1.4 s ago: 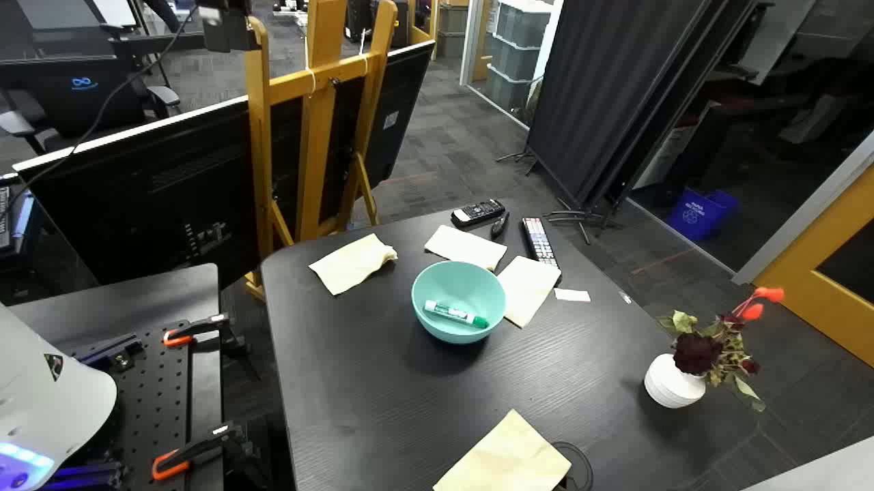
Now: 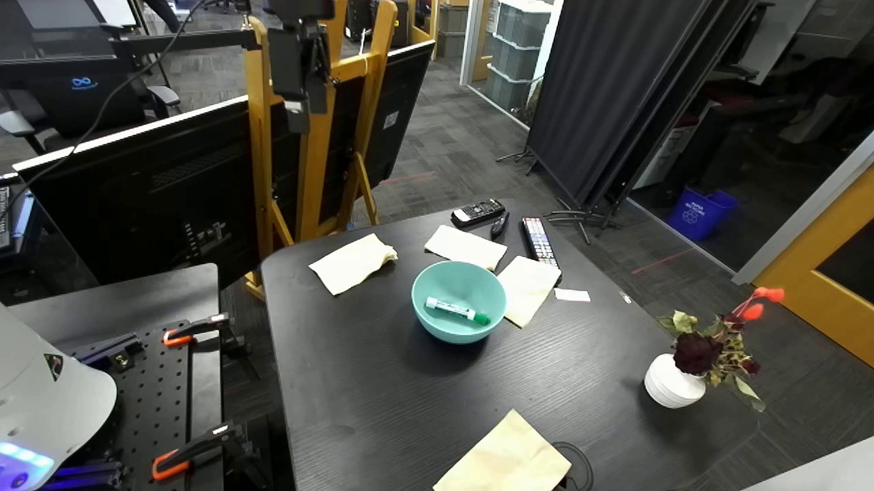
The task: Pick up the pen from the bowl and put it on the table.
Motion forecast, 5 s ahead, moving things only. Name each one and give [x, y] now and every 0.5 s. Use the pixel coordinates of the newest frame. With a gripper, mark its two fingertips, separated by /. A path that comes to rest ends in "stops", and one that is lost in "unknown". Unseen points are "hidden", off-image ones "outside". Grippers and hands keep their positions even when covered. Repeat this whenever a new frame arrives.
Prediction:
green and white marker pen: [456, 312] [456, 312] [456, 312] [456, 312] [456, 312] [456, 312] [456, 312] [456, 312] [456, 312] [456, 316] [469, 297]
gripper: [304, 130]/[319, 111] [379, 198]/[393, 169] [391, 221]/[406, 191] [394, 233]/[408, 202] [425, 274]/[437, 239] [449, 298]/[458, 263] [453, 309]/[462, 275] [449, 319]/[459, 286] [448, 327]/[457, 303] [451, 323]/[454, 316] [469, 303]/[472, 295]

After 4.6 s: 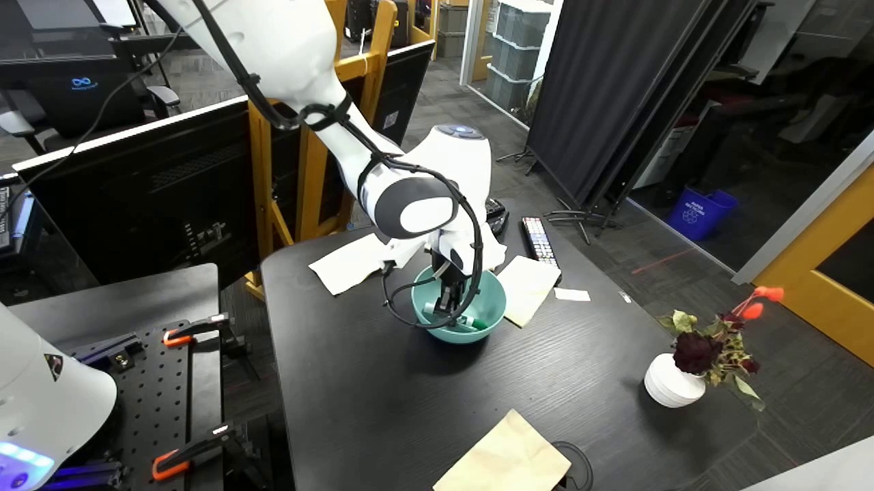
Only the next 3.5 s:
green and white marker pen: [456, 316] [471, 290] [483, 266] [478, 316] [474, 367] [491, 391] stops
gripper: [452, 322]/[454, 316] [475, 292]/[477, 285] [473, 267]/[476, 259] [455, 320]/[458, 311] [460, 379]/[461, 368] [489, 400]/[488, 388] [490, 403]/[489, 391] [496, 402]/[493, 382]

